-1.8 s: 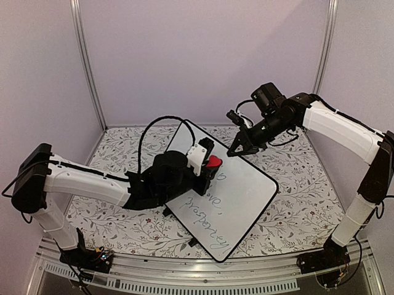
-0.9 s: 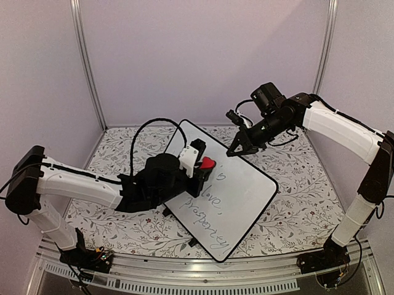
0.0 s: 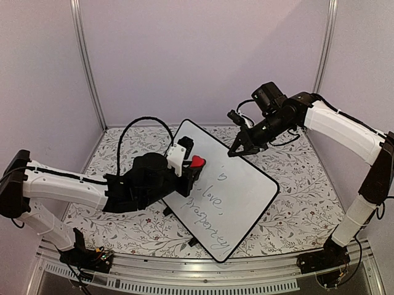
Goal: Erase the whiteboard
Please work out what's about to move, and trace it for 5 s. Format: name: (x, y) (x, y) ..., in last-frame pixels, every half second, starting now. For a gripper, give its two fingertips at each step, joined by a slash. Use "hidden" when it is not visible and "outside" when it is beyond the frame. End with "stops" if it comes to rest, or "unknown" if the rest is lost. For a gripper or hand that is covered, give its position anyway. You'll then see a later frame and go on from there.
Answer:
red and black eraser: (195, 167) (193, 168) (205, 173) (215, 170) (214, 173) (214, 174) (217, 173) (213, 178) (210, 183) (215, 183) (220, 180)
robot's left gripper: (194, 164)/(200, 167) (193, 165)/(199, 168) (204, 170)/(209, 174) (213, 167)/(219, 171) (212, 170)/(217, 174) (212, 171)/(218, 175) (217, 169)/(223, 172) (213, 175)/(218, 178) (208, 181)/(214, 185) (217, 180)/(222, 184) (218, 175)/(224, 179)

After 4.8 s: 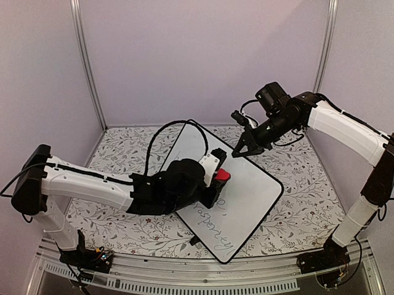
red and black eraser: (220, 181) (219, 179) (219, 180) (219, 181) (213, 176) (203, 167) (193, 158) (181, 158) (169, 157) stops
robot's left gripper: (218, 177)/(224, 181) (217, 175)/(222, 179) (212, 179)/(217, 182) (217, 185)/(222, 189) (216, 171)/(222, 174) (217, 178)/(222, 182) (187, 150)/(193, 153) (156, 149)/(162, 151) (166, 155)/(171, 157) stops

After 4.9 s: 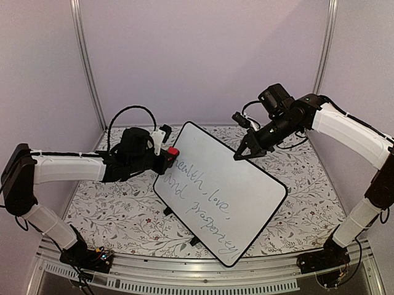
red and black eraser: (171, 157) (171, 158) (167, 164) (164, 170) (168, 163) (171, 157) (171, 158) (166, 169) (169, 166) (172, 163) (172, 167)
robot's left gripper: (169, 154)/(173, 157) (169, 156)/(173, 158) (165, 163)/(170, 165) (162, 168)/(167, 170) (164, 164)/(169, 166) (170, 155)/(175, 158) (170, 157)/(175, 159) (165, 168)/(170, 170) (168, 169)/(172, 171) (172, 160)/(177, 162) (168, 168)/(173, 170)

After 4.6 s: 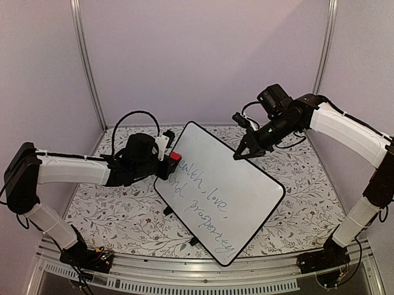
red and black eraser: (173, 162) (171, 169) (172, 169) (176, 165) (179, 165) (175, 170) (175, 173) (178, 168) (181, 167) (178, 169) (176, 176)
robot's left gripper: (172, 160)/(177, 163) (168, 169)/(173, 171) (171, 170)/(176, 173) (174, 163)/(179, 166) (178, 162)/(182, 165) (173, 168)/(178, 170) (174, 173)/(178, 176) (178, 164)/(183, 167) (180, 164)/(185, 167) (177, 167)/(182, 170) (174, 175)/(179, 178)

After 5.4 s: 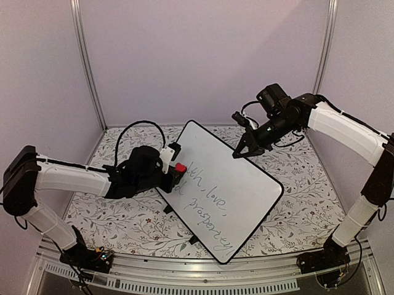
red and black eraser: (178, 173) (177, 170) (174, 173) (174, 169) (173, 171) (180, 171) (185, 167) (188, 164) (184, 169) (180, 179) (185, 175)
robot's left gripper: (177, 171)/(182, 174) (176, 168)/(181, 171) (172, 171)/(177, 174) (175, 162)/(180, 165) (169, 171)/(175, 173) (179, 170)/(184, 172) (185, 163)/(190, 166) (186, 162)/(191, 165) (183, 169)/(188, 172) (178, 179)/(183, 182) (183, 175)/(187, 179)

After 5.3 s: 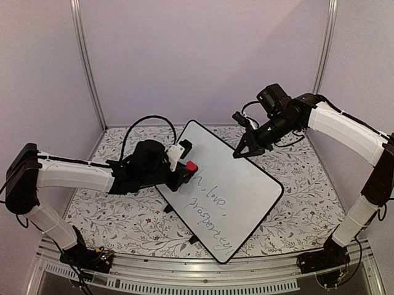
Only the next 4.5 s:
red and black eraser: (189, 171) (191, 168) (184, 180) (180, 185) (190, 173) (193, 172) (193, 175) (191, 177) (190, 178) (188, 179)
robot's left gripper: (188, 170)/(192, 173) (190, 167)/(194, 170) (183, 179)/(187, 182) (179, 183)/(183, 187) (190, 172)/(194, 176) (196, 164)/(200, 167) (192, 176)/(196, 179) (187, 181)/(191, 184) (181, 188)/(185, 191) (189, 176)/(192, 180)

